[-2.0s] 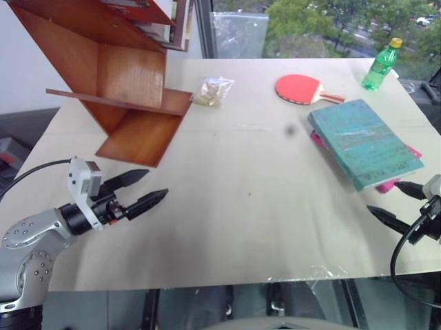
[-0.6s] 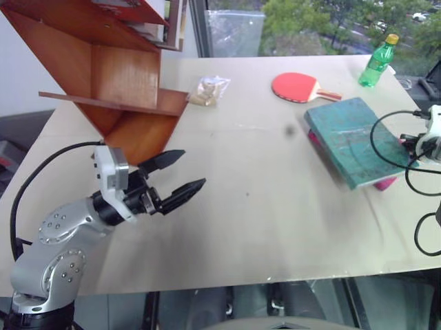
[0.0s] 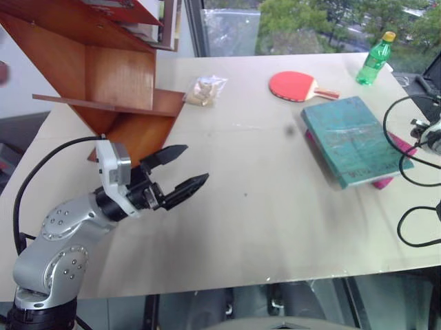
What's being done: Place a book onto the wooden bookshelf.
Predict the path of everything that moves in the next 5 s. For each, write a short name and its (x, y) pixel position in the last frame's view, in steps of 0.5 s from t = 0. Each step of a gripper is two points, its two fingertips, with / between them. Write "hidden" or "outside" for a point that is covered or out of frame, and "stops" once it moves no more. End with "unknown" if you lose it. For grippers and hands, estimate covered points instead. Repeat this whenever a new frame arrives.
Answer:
teal book: (352, 140) (349, 140) (335, 142) (342, 142) (340, 139) (335, 136) (330, 135) (321, 135) (309, 134) (296, 133) (253, 133)
pink book: (359, 144) (356, 144) (351, 144) (360, 144) (361, 145) (360, 146) (355, 145) (345, 144) (333, 145) (321, 146) (273, 151)
left gripper: (188, 146)/(209, 174) (181, 148)/(205, 175) (185, 144)/(208, 173) (189, 145)/(211, 174) (189, 145)/(210, 173) (189, 147)/(210, 174) (190, 149)/(212, 176) (190, 151)/(212, 177) (188, 150)/(210, 176) (186, 149)/(208, 175) (182, 156)/(203, 182)
right gripper: (411, 122)/(410, 131) (399, 131)/(397, 141) (373, 137)/(370, 142) (405, 158)/(404, 162) (377, 186)/(376, 189) (350, 178)/(348, 182) (362, 151)/(360, 155) (367, 129)/(365, 134) (358, 132)/(356, 136) (349, 134)/(348, 138) (305, 144)/(303, 147)

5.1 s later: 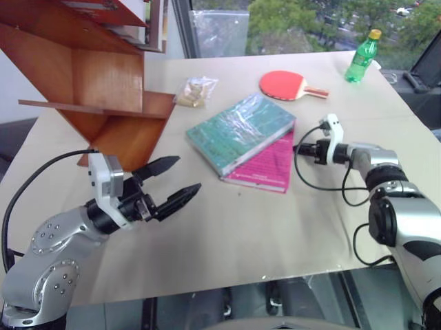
teal book: (243, 133) (248, 132) (245, 131) (245, 131) (243, 126) (241, 121) (246, 129) (254, 146) (253, 154) (252, 151) (252, 149)
pink book: (262, 153) (267, 153) (265, 152) (265, 152) (264, 152) (263, 152) (264, 154) (266, 156) (266, 155) (269, 154) (272, 153)
left gripper: (181, 157)/(201, 184) (167, 154)/(191, 173) (172, 162)/(191, 184) (151, 168)/(172, 190) (153, 165)/(174, 187) (155, 161)/(177, 182) (155, 162)/(178, 181) (155, 159)/(178, 174) (174, 151)/(190, 160) (201, 147)/(207, 153) (229, 142)/(223, 146)
right gripper: (294, 146)/(292, 149) (323, 144)/(320, 147) (248, 148)/(233, 177) (209, 138)/(196, 151) (223, 153)/(215, 163) (234, 149)/(229, 156) (251, 128)/(246, 136) (266, 153)/(263, 162) (272, 162)/(266, 176) (297, 161)/(283, 183) (322, 159)/(299, 190)

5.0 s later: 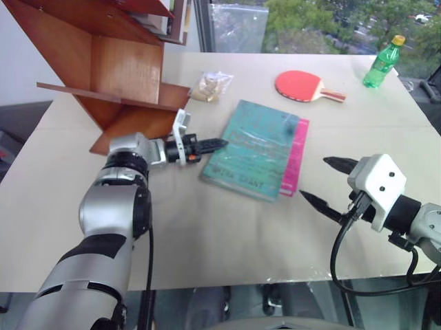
teal book: (252, 149) (247, 150) (258, 158) (271, 159) (274, 159) (270, 140) (249, 100) (185, 50) (107, 81) (92, 88) (91, 86)
pink book: (272, 153) (272, 152) (276, 151) (281, 146) (284, 146) (284, 146) (281, 145) (277, 144) stops
left gripper: (229, 142)/(223, 146) (223, 147)/(218, 153) (234, 152)/(228, 159) (235, 159)/(231, 167) (244, 160)/(238, 168) (247, 142)/(241, 150) (222, 106)/(217, 115) (149, 52)/(148, 66) (99, 69)/(100, 90) (63, 76)/(75, 116) (98, 122)/(117, 149)
right gripper: (322, 159)/(299, 190) (317, 158)/(295, 192) (318, 161)/(298, 197) (320, 161)/(300, 198) (321, 161)/(300, 198) (325, 153)/(303, 190) (334, 139)/(309, 174) (343, 115)/(317, 151) (304, 95)/(281, 137) (291, 103)/(273, 144) (306, 133)/(290, 168)

